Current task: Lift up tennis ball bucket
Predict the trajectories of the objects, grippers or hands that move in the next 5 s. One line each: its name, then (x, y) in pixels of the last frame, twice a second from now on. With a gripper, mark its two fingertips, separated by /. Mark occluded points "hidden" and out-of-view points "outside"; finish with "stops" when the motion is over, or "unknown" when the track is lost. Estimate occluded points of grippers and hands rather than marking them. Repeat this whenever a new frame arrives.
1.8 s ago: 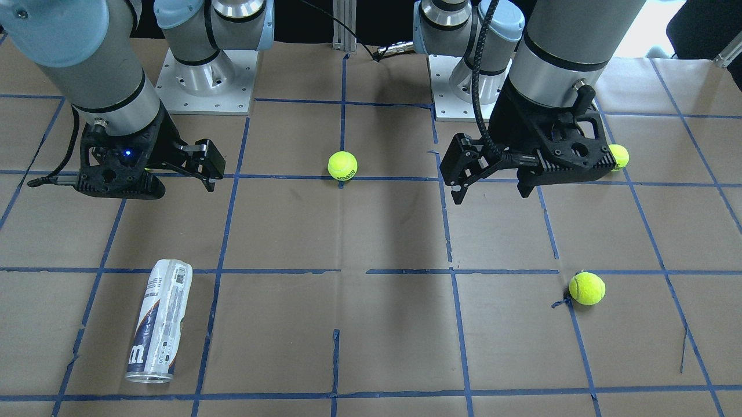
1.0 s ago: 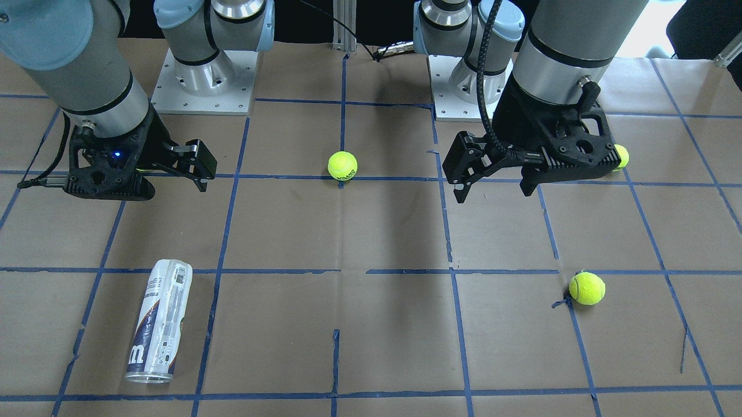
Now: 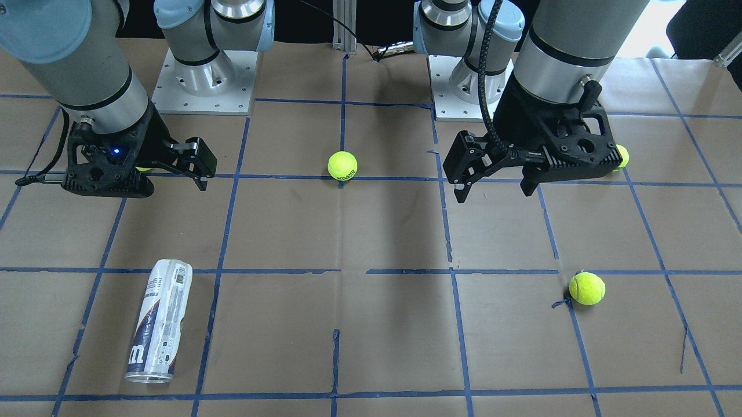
robot's right gripper: (203, 186)/(144, 184) (204, 185)/(145, 183) (203, 184)/(143, 181) (206, 185)/(147, 181) (205, 185)/(145, 181) (199, 183)/(137, 181) (195, 184)/(133, 182) (190, 181)/(128, 180) (196, 177)/(134, 176) (212, 176)/(153, 177) (213, 176)/(154, 177)

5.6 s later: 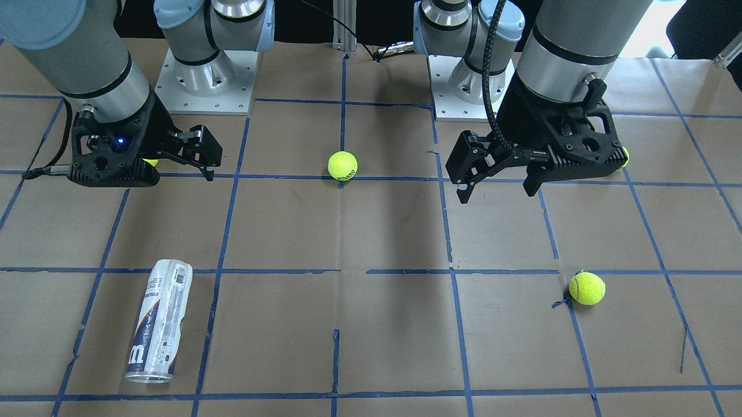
robot's right gripper: (210, 177)/(152, 177) (210, 178)/(152, 179) (211, 185)/(152, 186) (210, 187)/(151, 187) (207, 182)/(147, 181) (204, 168)/(144, 167) (204, 175)/(143, 174) (196, 228)/(135, 232) (182, 290)/(126, 294) (183, 311)/(132, 314) (186, 319)/(137, 321)

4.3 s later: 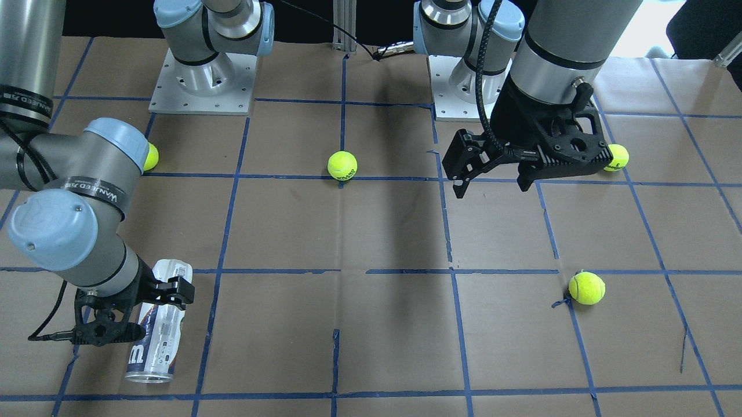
clear tennis ball can with white and blue label: (160, 321) (160, 321) (165, 322) (173, 325) (194, 327) (277, 321) (360, 316) (391, 317) (369, 326) (353, 332) (345, 332)
robot's right gripper: (182, 305)/(130, 308) (185, 315)/(135, 318) (188, 320)/(140, 322) (181, 324)/(147, 326) (214, 322)/(178, 332) (319, 297)/(291, 321) (386, 292)/(374, 323) (412, 296)/(410, 328) (384, 306)/(389, 338) (347, 313)/(351, 344) (337, 310)/(340, 346)

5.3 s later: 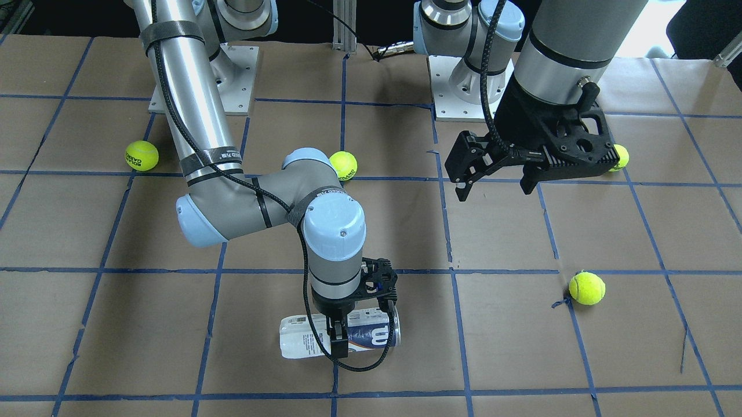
clear tennis ball can with white and blue label: (340, 332) (340, 331) (340, 330) (340, 329) (340, 329) (335, 329) (328, 331) (341, 339) (369, 341) (417, 330) (429, 325)
robot's left gripper: (520, 190)/(462, 197) (500, 218)/(448, 222) (467, 283)/(423, 285) (437, 323)/(399, 324) (400, 318)/(369, 315) (379, 313)/(355, 310) (364, 314)/(358, 313) (359, 311)/(357, 311) (374, 315)/(371, 315) (425, 301)/(421, 301) (424, 293)/(421, 292)
robot's right gripper: (335, 306)/(338, 350) (335, 313)/(337, 359) (279, 314)/(258, 368) (226, 279)/(175, 326) (185, 227)/(122, 253) (170, 208)/(106, 203) (196, 200)/(134, 190) (182, 202)/(118, 202) (195, 202)/(132, 204) (200, 203)/(139, 203) (205, 203)/(144, 201)

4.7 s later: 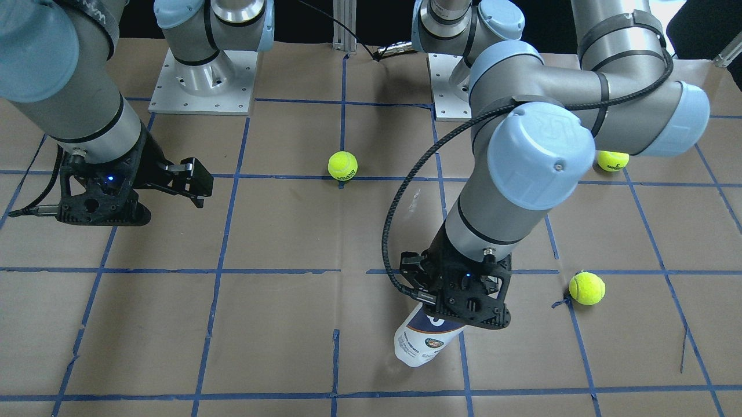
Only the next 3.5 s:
robot's left gripper: (430, 298)/(427, 297) (415, 295)/(412, 294) (409, 297)/(406, 295) (414, 289)/(403, 284) (452, 255)/(397, 233) (509, 197)/(446, 183) (504, 174)/(445, 167) (524, 156)/(467, 152)
robot's right gripper: (200, 203)/(140, 202) (216, 203)/(156, 201) (217, 203)/(156, 205) (206, 204)/(144, 208) (193, 196)/(129, 198) (187, 187)/(122, 189) stops

